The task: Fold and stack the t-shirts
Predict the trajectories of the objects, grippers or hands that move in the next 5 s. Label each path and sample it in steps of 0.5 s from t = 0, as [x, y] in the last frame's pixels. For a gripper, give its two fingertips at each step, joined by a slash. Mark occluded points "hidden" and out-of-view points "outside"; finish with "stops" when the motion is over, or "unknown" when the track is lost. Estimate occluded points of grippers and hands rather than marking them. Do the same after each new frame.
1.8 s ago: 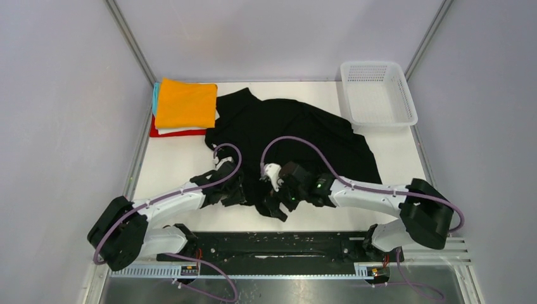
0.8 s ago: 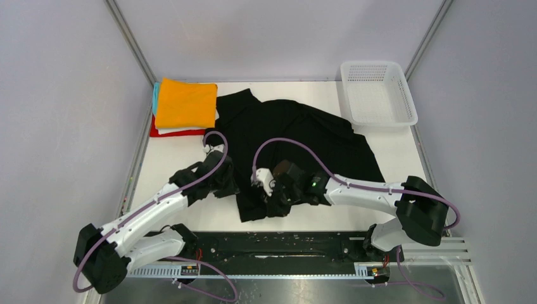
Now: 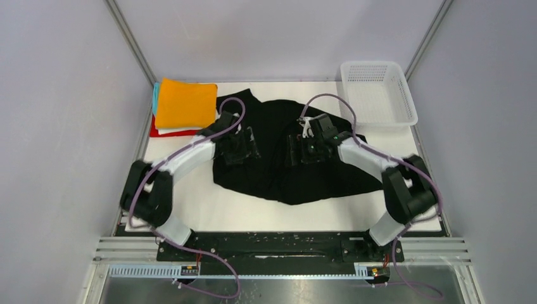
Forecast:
black t-shirt: [284, 150] [284, 150] [284, 150] [284, 150] [283, 150] [282, 151] [281, 153] [280, 152] [279, 150] [279, 141] [279, 135]
robot's left gripper: [243, 161]/[259, 156] [249, 193]/[264, 190] [252, 189]/[263, 190] [255, 184]/[255, 184] [233, 180]/[233, 180] [218, 202]/[219, 202] [219, 200]/[220, 200] [220, 199]/[220, 199] [219, 183]/[220, 183] [209, 147]/[209, 147] [161, 100]/[162, 100]
robot's right gripper: [286, 163]/[304, 161] [318, 163]/[340, 164] [324, 160]/[348, 161] [332, 159]/[356, 162] [342, 161]/[366, 167] [369, 170]/[388, 186] [370, 176]/[385, 193] [368, 170]/[374, 176] [368, 172]/[368, 172] [373, 153]/[373, 153] [399, 126]/[399, 126]

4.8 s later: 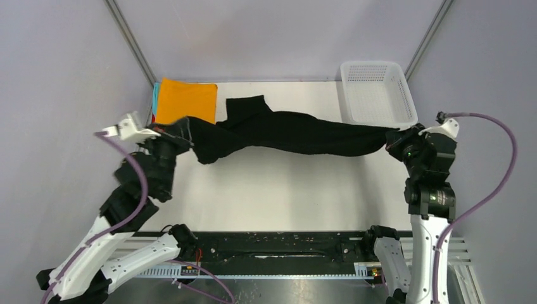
black t-shirt: [279, 133] [260, 157] [241, 185] [257, 183] [270, 184] [283, 185] [286, 186] [283, 179] [278, 170] [277, 165] [278, 165]
robot's left gripper: [185, 117]/[186, 116] [72, 71]/[72, 71] [36, 46]/[37, 47] [211, 67]/[212, 67] [236, 90]/[237, 90] [226, 85]/[248, 83] [227, 125]/[249, 119] [235, 149]/[255, 141] [228, 132]/[246, 120] [228, 128]/[245, 116] [227, 170]/[251, 163]
robot's right gripper: [389, 132]/[389, 132] [432, 132]/[432, 132] [452, 143]/[452, 143] [383, 127]/[383, 127] [365, 129]/[369, 131] [363, 127]/[382, 139] [333, 144]/[354, 151] [310, 157]/[330, 164] [299, 136]/[318, 143] [304, 139]/[325, 145] [320, 152]/[342, 159]

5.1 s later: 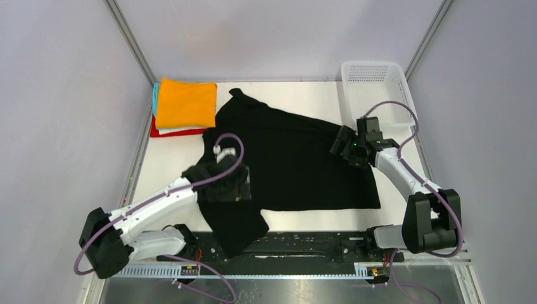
black t-shirt: [278, 165] [278, 165] [279, 163] [280, 161] [281, 160] [281, 160] [283, 164] [284, 168] [289, 166] stops
robot's left gripper: [225, 197]/[249, 195] [224, 249]/[243, 253] [236, 247]/[237, 248] [244, 205]/[245, 205] [239, 196]/[240, 196] [234, 198]/[234, 198] [224, 216]/[225, 216] [217, 216]/[218, 216] [219, 188]/[220, 188] [223, 157]/[223, 157] [229, 148]/[230, 148]
robot's right gripper: [330, 151]/[349, 162] [347, 147]/[366, 160] [355, 148]/[375, 162] [357, 180]/[374, 198] [355, 189]/[369, 204] [363, 200]/[363, 200] [367, 205]/[368, 206] [369, 214]/[371, 215] [365, 207]/[367, 209] [366, 189]/[367, 190] [362, 192]/[367, 196]

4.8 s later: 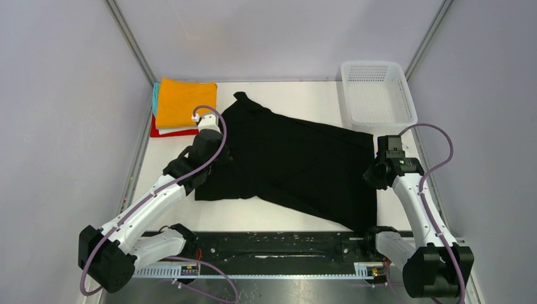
black t-shirt: [292, 164] [292, 164] [287, 159] [287, 159] [287, 159] [287, 158] [286, 157] [286, 157] [282, 154] stops
robot's left gripper: [227, 149]/[227, 149] [229, 147]/[229, 147] [224, 144]/[224, 144] [218, 143]/[219, 143] [218, 143]/[218, 143] [215, 143]/[216, 143] [201, 154]/[202, 154] [204, 157]/[205, 156] [212, 137]/[213, 137] [201, 128]/[222, 117] [216, 153]/[236, 142]
robot's right gripper: [366, 180]/[369, 183] [356, 213]/[364, 220] [351, 198]/[361, 205] [356, 185]/[368, 194] [351, 208]/[364, 217] [355, 211]/[355, 211] [364, 213]/[364, 213] [364, 208]/[364, 208] [359, 175]/[359, 175] [353, 146]/[367, 154] [329, 161]/[351, 168]

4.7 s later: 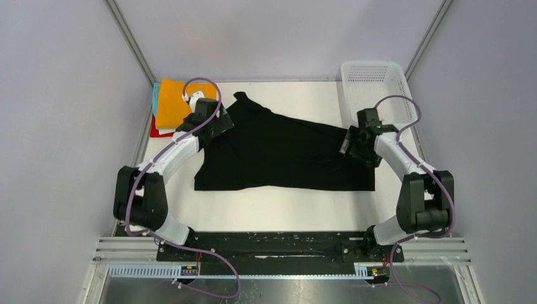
black t-shirt: [281, 152] [281, 152] [281, 152] [281, 152] [279, 160] [278, 176] [277, 187] [277, 187] [277, 187] [277, 185] [278, 183]
robot's left gripper: [206, 133]/[227, 123] [217, 159]/[237, 148] [220, 159]/[239, 149] [227, 160]/[245, 149] [224, 173]/[243, 162] [221, 193]/[241, 182] [215, 202]/[235, 190] [220, 155]/[240, 143] [233, 142]/[252, 131] [244, 129]/[261, 118] [248, 103]/[265, 91]
robot's right gripper: [344, 155]/[366, 164] [335, 154]/[357, 160] [334, 145]/[356, 152] [313, 161]/[334, 165] [312, 168]/[333, 172] [313, 186]/[334, 190] [315, 195]/[337, 199] [326, 163]/[348, 170] [334, 158]/[354, 168] stops

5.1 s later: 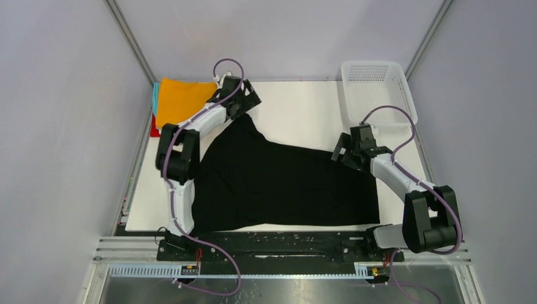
robot's left gripper: [242, 112]/[260, 101] [233, 152]/[251, 141] [228, 158]/[246, 147] [219, 163]/[237, 150] [223, 145]/[241, 133] [223, 146]/[241, 134] [220, 152]/[239, 141] [219, 157]/[238, 146] stops
robot's right gripper: [335, 158]/[356, 166] [331, 158]/[350, 169] [331, 154]/[350, 166] [327, 134]/[344, 146] [327, 138]/[348, 135] [330, 130]/[332, 108] [341, 157]/[340, 147] [347, 164]/[345, 155] [350, 163]/[350, 157] [352, 153]/[352, 153] [354, 150]/[354, 145]

